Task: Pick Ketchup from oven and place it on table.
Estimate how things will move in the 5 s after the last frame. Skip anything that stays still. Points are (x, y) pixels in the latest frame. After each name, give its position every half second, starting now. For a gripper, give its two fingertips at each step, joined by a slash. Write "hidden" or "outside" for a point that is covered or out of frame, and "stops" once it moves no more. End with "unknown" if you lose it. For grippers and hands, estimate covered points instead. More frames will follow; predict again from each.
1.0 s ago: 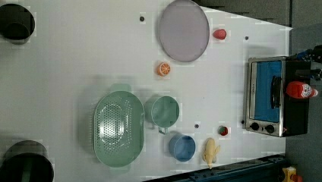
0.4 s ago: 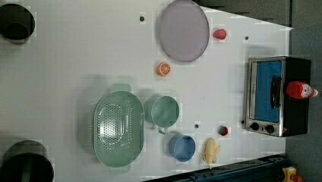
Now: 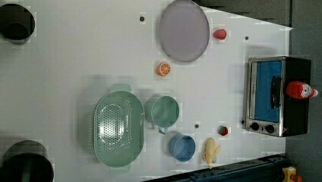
red ketchup bottle: (301, 90) (301, 90) (301, 90) (302, 90) (302, 89) (308, 91) (320, 85) (301, 67) (249, 72) (225, 82) (219, 86)
black robot gripper: outside outside outside outside (304, 80)/(304, 97) (308, 83)/(307, 101) outside outside (240, 73)/(258, 77) (216, 82)/(232, 88) (215, 82)/(230, 92)

